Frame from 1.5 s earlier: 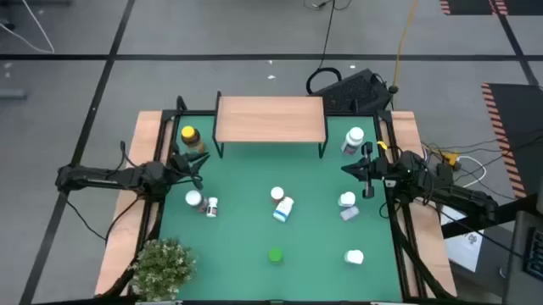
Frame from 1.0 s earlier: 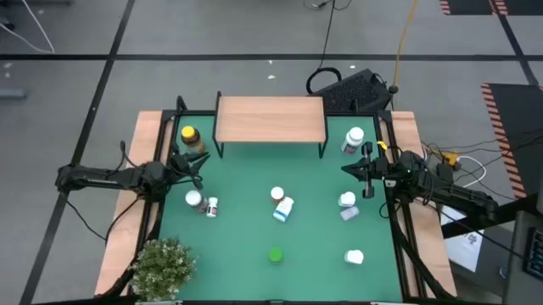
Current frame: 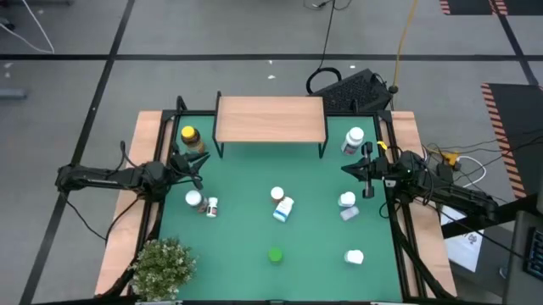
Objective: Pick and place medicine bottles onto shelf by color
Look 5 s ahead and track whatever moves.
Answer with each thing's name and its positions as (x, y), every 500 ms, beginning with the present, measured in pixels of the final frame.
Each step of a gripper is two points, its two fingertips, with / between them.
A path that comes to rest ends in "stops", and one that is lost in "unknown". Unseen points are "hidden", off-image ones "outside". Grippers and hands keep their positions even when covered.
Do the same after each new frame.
robot's left gripper: (209, 153)/(210, 155) (209, 153)/(210, 155) (209, 153)/(210, 155) (209, 153)/(210, 155) (209, 153)/(210, 155) (205, 145)/(206, 147) (203, 144)/(205, 146) (202, 142)/(203, 144) (213, 163)/(213, 165) (207, 151)/(209, 156) (198, 136)/(207, 147)
robot's right gripper: (340, 170)/(340, 170) (340, 170)/(340, 170) (340, 170)/(340, 170) (342, 167)/(342, 167) (345, 161)/(345, 161) (340, 161)/(340, 161) (341, 169)/(340, 162) (335, 164)/(336, 157) (335, 165)/(335, 159) (338, 150)/(339, 138) (346, 130)/(356, 121)

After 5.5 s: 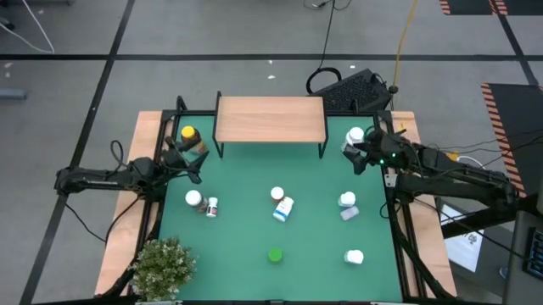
large white bottle with maroon label: (352, 141) (352, 141) (352, 141) (352, 141) (352, 141) (351, 141) (354, 140) (354, 140) (355, 136) (355, 109) (332, 82)
robot's right gripper: (344, 152)/(353, 145) (348, 132)/(360, 124) (345, 118)/(357, 109) (347, 136)/(356, 124) (354, 133)/(364, 122) (352, 139)/(361, 129) (353, 133)/(363, 123) (349, 137)/(360, 126) (352, 138)/(360, 130) (355, 105)/(366, 97) (327, 82)/(337, 73)

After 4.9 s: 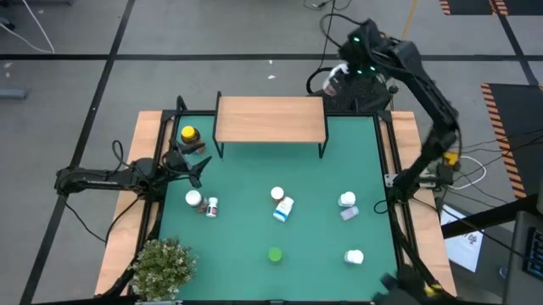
large white bottle with maroon label: (336, 80) (318, 90) (312, 93) (307, 96) (308, 95) (307, 95) (305, 99) stops
robot's left gripper: (206, 144)/(212, 157) (206, 145)/(213, 158) (206, 145)/(213, 157) (207, 146)/(213, 158) (207, 146)/(214, 158) (206, 145)/(213, 157) (207, 146)/(213, 158) (207, 146)/(213, 158) (209, 149)/(215, 162) (219, 158)/(224, 171) (217, 147)/(224, 160)
robot's right gripper: (335, 78)/(345, 70) (316, 92)/(324, 83) (309, 95)/(318, 85) (305, 98)/(313, 87) (307, 98)/(315, 87) (307, 95)/(315, 83) (305, 99)/(311, 87) (306, 97)/(313, 85) (316, 99)/(324, 87) (326, 135)/(334, 122) (333, 148)/(341, 135)

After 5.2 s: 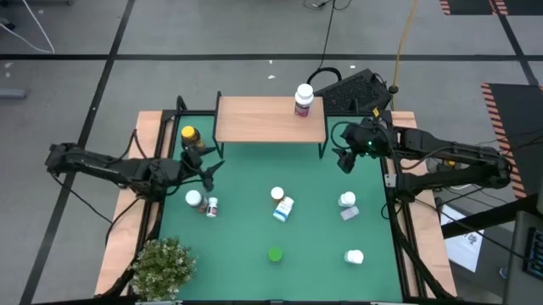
small white bottle with blue label: (346, 200) (346, 200) (346, 200) (346, 200) (346, 200) (346, 200) (346, 200) (343, 199) (339, 198) (334, 197) (320, 170)
robot's left gripper: (219, 149)/(226, 161) (239, 162)/(243, 176) (253, 175)/(255, 190) (253, 172)/(256, 186) (252, 173)/(255, 187) (251, 161)/(255, 174) (251, 158)/(255, 171) (251, 160)/(255, 173) stops
robot's right gripper: (332, 149)/(340, 137) (313, 178)/(317, 166) (329, 192)/(332, 182) (343, 200)/(347, 186) (337, 198)/(339, 183) (346, 203)/(347, 188) (351, 206)/(351, 191) (348, 208)/(349, 193) (346, 207)/(347, 193) (340, 205)/(341, 196) (322, 172)/(323, 161)

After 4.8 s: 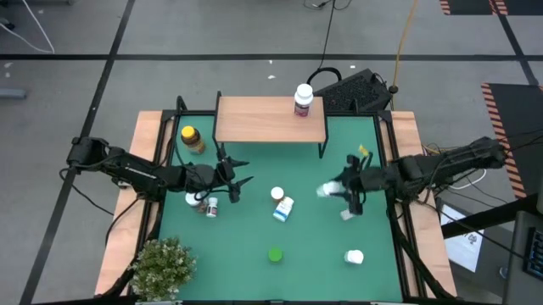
small white bottle with blue label: (328, 189) (307, 141) (305, 119) (304, 119) (303, 119) (303, 118) (303, 116) stops
robot's left gripper: (250, 163)/(254, 177) (249, 164)/(253, 177) (248, 165)/(253, 177) (249, 164)/(253, 176) (249, 164)/(253, 176) (248, 164)/(253, 176) (248, 164)/(253, 176) (247, 166)/(252, 178) (248, 177)/(251, 191) stops
robot's right gripper: (330, 192)/(330, 182) (307, 145)/(308, 134) (302, 122)/(304, 112) (303, 119)/(305, 110) (301, 119)/(304, 107) (301, 121)/(305, 110) (304, 116)/(310, 105) (308, 115)/(314, 105) (315, 150)/(320, 138) (358, 198)/(368, 190) (335, 220)/(340, 212)

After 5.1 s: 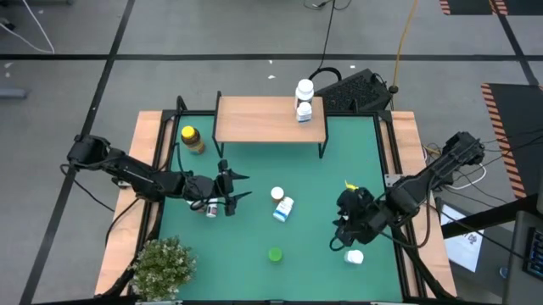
orange pill bottle with white cap: (277, 196) (277, 196) (277, 196) (277, 196) (277, 196) (277, 196) (277, 194) (277, 194) (288, 171) (298, 149) (306, 130)
robot's right gripper: (334, 223)/(339, 215) (326, 226)/(327, 216) (294, 205)/(295, 196) (276, 194)/(279, 178) (273, 198)/(274, 181) (275, 199)/(275, 184) (275, 197)/(276, 184) (276, 196)/(276, 185) (275, 195)/(275, 184) (290, 160)/(293, 149) (305, 129)/(310, 120)

